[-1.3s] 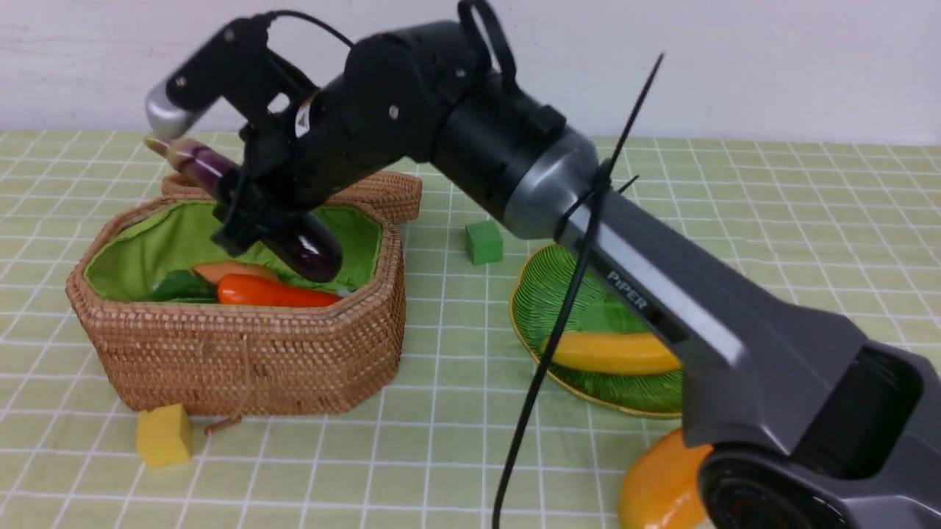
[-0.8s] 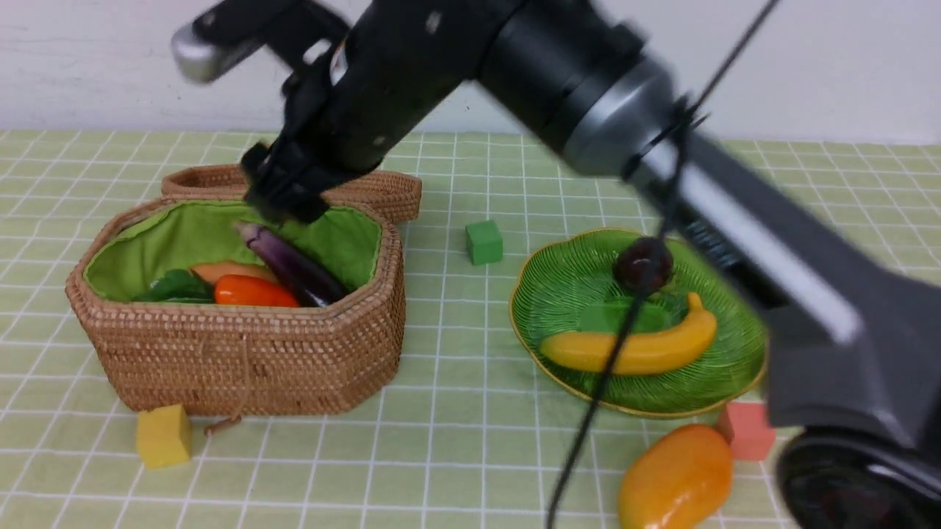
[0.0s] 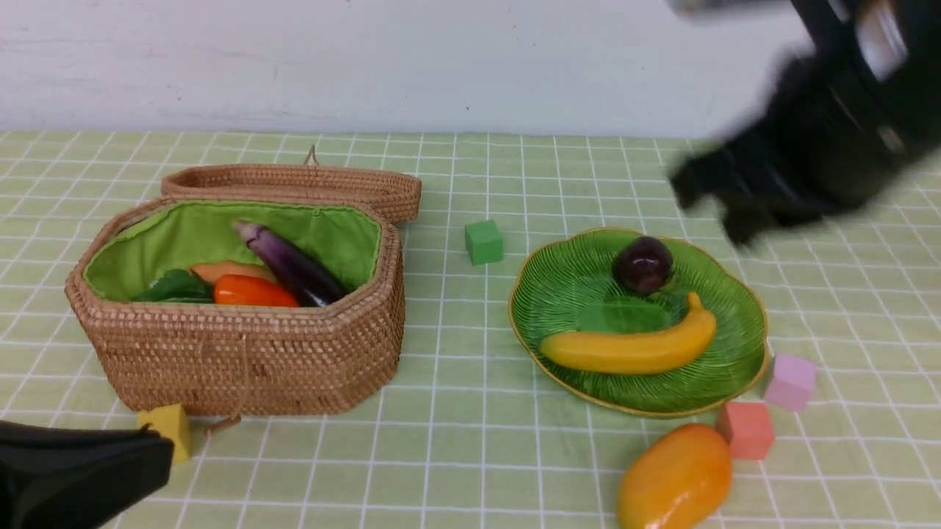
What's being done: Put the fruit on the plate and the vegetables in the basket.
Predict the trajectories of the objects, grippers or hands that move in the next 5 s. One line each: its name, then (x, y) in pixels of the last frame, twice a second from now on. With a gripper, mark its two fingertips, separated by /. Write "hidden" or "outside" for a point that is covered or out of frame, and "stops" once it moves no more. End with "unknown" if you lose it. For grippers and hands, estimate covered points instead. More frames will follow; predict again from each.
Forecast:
orange mango: (675, 479) (675, 479) (690, 485) (695, 492) (686, 348) (596, 244) (609, 272) (617, 304) (592, 302) (581, 306) (580, 307)
robot's left gripper: (158, 456)/(158, 456) (201, 452)/(201, 452) (202, 452)/(202, 452) (201, 457)/(202, 457) (203, 454)/(203, 454) (212, 450)/(212, 450) (211, 449)/(212, 450) (207, 444)/(207, 445) (56, 480)/(56, 480) outside outside
robot's right gripper: (721, 228)/(728, 226) (730, 458)/(804, 475) (640, 468)/(722, 501) (639, 488)/(708, 508) (629, 358)/(699, 367) (540, 258)/(594, 248) (561, 254)/(618, 241) (619, 195)/(673, 184) (827, 220)/(832, 219) outside outside

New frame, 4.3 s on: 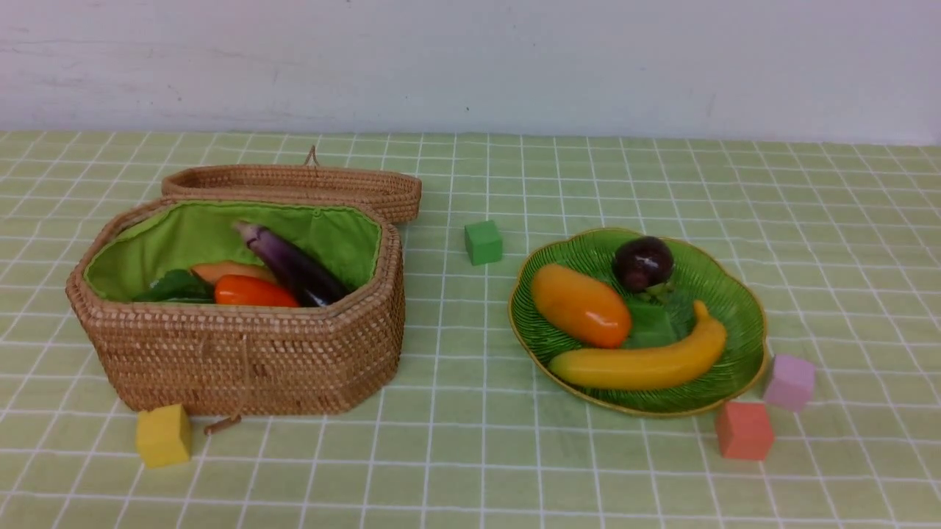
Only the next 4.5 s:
robot's left gripper: outside outside outside outside outside (51, 518)/(53, 518) outside stops

